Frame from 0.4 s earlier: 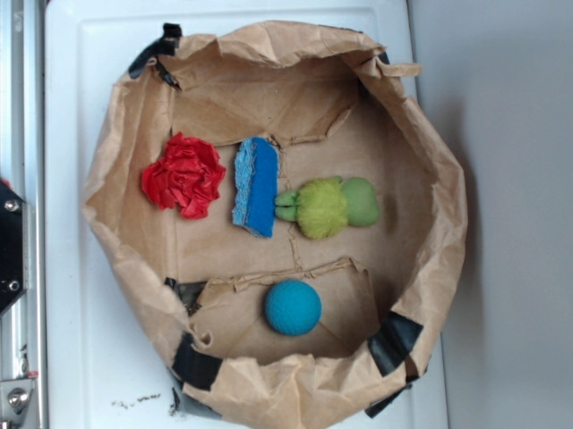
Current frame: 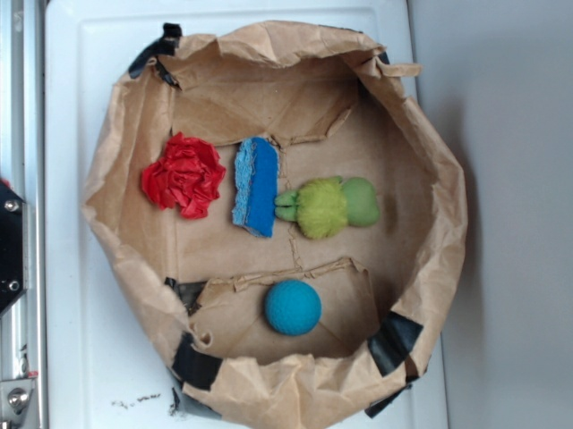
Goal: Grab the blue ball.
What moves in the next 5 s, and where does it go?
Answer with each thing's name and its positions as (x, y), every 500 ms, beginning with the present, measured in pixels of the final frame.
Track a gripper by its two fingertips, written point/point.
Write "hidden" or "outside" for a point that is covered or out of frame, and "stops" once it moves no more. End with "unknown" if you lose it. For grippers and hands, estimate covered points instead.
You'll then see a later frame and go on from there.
black robot gripper: outside outside (304, 143)/(273, 228) (305, 141)/(273, 226) (300, 130)/(264, 214) (291, 133)/(261, 209) (289, 197)/(258, 270) (287, 260)/(256, 332) (321, 284)/(297, 338) (315, 218)/(296, 274) (309, 152)/(295, 210)

